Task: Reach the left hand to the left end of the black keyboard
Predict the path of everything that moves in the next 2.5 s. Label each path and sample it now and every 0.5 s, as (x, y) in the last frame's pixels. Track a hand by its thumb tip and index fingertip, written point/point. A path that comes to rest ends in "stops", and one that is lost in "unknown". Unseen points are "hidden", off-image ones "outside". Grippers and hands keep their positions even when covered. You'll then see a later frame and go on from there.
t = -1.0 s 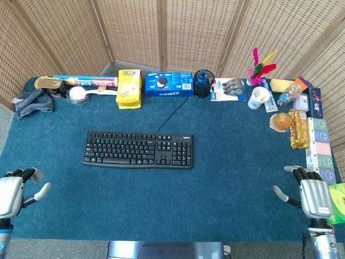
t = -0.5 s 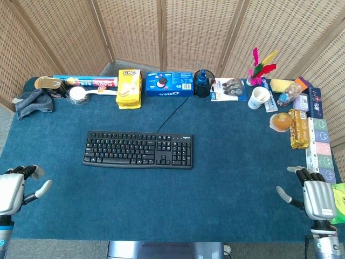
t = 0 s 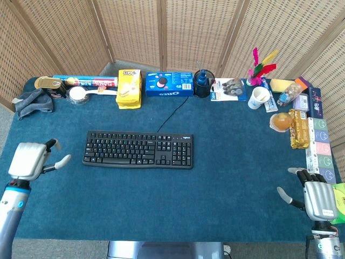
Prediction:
left robot hand: (70, 156)/(60, 149) (94, 141)/(80, 138) (106, 142)/(92, 141) (111, 142)/(96, 141) (112, 141)/(98, 140) (97, 144)/(84, 142)

